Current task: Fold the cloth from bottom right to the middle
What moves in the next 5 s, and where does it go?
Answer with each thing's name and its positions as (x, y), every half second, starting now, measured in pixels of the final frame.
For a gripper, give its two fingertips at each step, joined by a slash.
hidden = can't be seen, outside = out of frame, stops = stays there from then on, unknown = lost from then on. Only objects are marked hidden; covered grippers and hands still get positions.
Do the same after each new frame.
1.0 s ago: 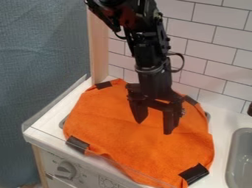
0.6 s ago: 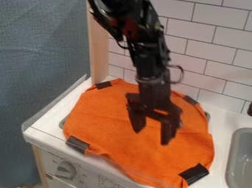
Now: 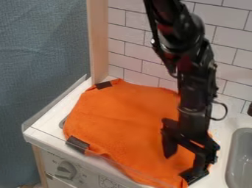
orange cloth with black tape: (139, 131) (140, 131) (142, 132) (146, 132) (149, 130) (144, 126) (141, 124) (140, 122) stops
black robot gripper: (169, 157)/(198, 174) (175, 162)/(200, 184) (181, 165)/(196, 181) (188, 171)/(194, 178) (191, 170)/(195, 174) (184, 142)/(189, 145) (168, 130)/(173, 132) (151, 126)/(155, 127) (139, 119)/(146, 122) (135, 108)/(149, 114) (132, 102)/(151, 109)

